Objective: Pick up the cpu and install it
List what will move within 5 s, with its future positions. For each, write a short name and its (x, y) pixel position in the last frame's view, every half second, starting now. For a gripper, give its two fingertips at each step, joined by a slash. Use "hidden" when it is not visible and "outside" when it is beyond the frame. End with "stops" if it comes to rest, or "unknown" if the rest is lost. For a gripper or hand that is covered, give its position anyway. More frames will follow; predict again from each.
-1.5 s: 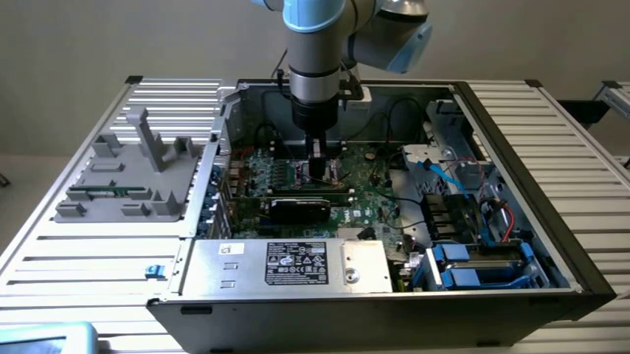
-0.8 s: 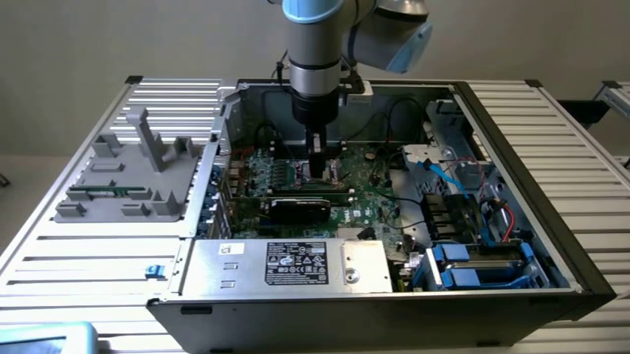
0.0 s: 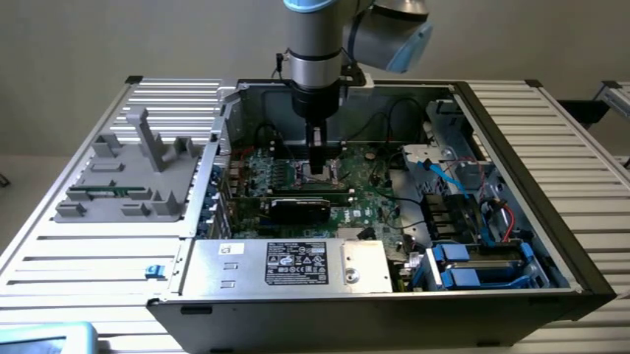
gripper: (317, 170)/(315, 151) (317, 164)/(316, 144) (318, 159)/(316, 139) (318, 157)/(316, 137) (318, 156)/(316, 136) (318, 156)/(316, 136) (318, 156)/(316, 136) (319, 153)/(318, 139) (320, 147)/(320, 143) (322, 142)/(322, 141) (324, 141)/(324, 141)

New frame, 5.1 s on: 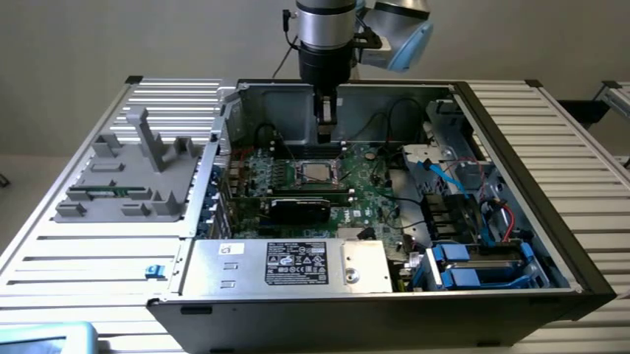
gripper: (324, 141)/(324, 141) (324, 141)/(324, 141) (324, 141)/(324, 141) (325, 141)/(325, 141) (330, 141)/(330, 141) (333, 140)/(333, 139) (338, 139)/(338, 139) (343, 139)/(343, 139) (348, 139)/(348, 139) (355, 139)/(355, 139) (361, 139)/(361, 139)

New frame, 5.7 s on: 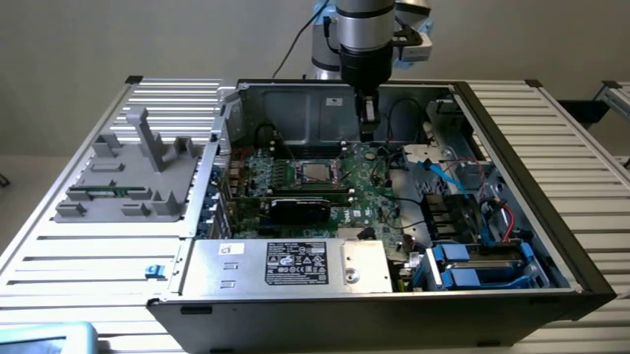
metal CPU socket retention bracket: (345, 165) (345, 165) (345, 165) (345, 165) (345, 165) (344, 165) (342, 164) (340, 163) (338, 162) (336, 161) (333, 161)
gripper: (366, 140)/(366, 139) (369, 142)/(369, 141) (370, 143)/(370, 143) (370, 147)/(370, 147) (371, 151)/(371, 151) (370, 154)/(370, 154) (364, 155)/(364, 155) (360, 154)/(360, 154) (354, 152)/(354, 152) (346, 152)/(346, 151) (340, 151)/(340, 151)

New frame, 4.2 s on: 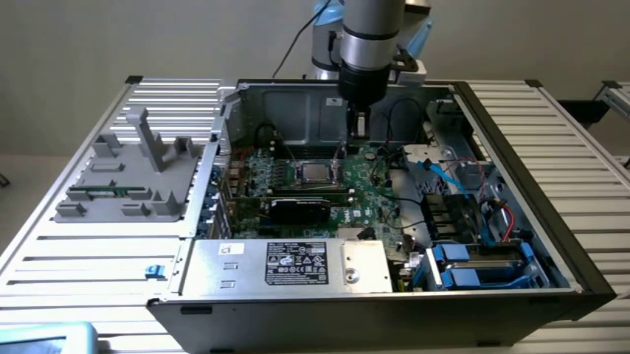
metal CPU socket retention bracket: (338, 161) (335, 161) (332, 161) (329, 160) (324, 161) (320, 163) (318, 166) (317, 168) stops
gripper: (351, 152)/(351, 152) (343, 152)/(343, 151) (338, 151)/(338, 151) (336, 151)/(336, 151) (326, 152)/(326, 152) (316, 155)/(316, 154) (309, 158)/(309, 158) (305, 162)/(305, 162) (302, 167)/(302, 166) (301, 170)/(301, 170) (300, 172)/(300, 171)

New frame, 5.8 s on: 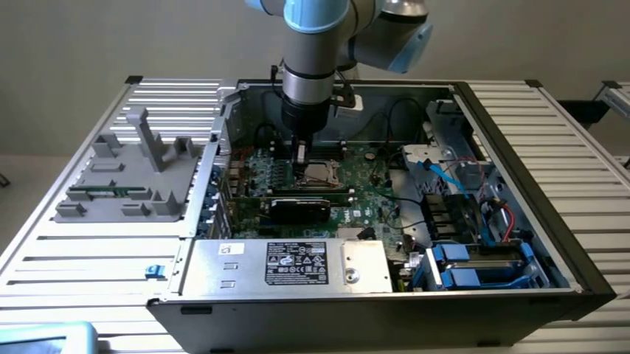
gripper: (299, 173)/(299, 173) (298, 172)/(298, 172) (296, 169)/(296, 168) (292, 167)/(292, 167) (287, 163)/(287, 163) (285, 154)/(285, 154) (284, 146)/(284, 146) (282, 140)/(282, 140) (280, 135)/(280, 135) stops

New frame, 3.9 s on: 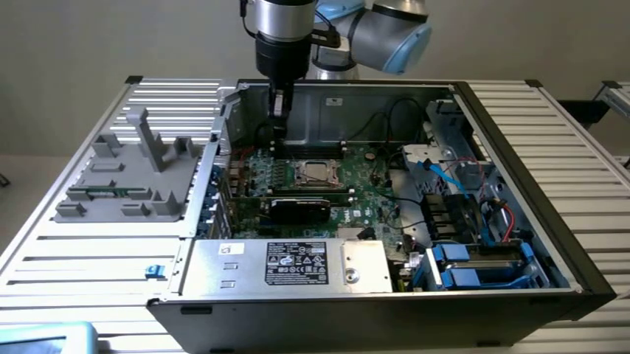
gripper: (280, 136)/(280, 136) (279, 134)/(279, 134) (278, 134)/(279, 134) (278, 132)/(278, 132) (277, 122)/(277, 122) stops

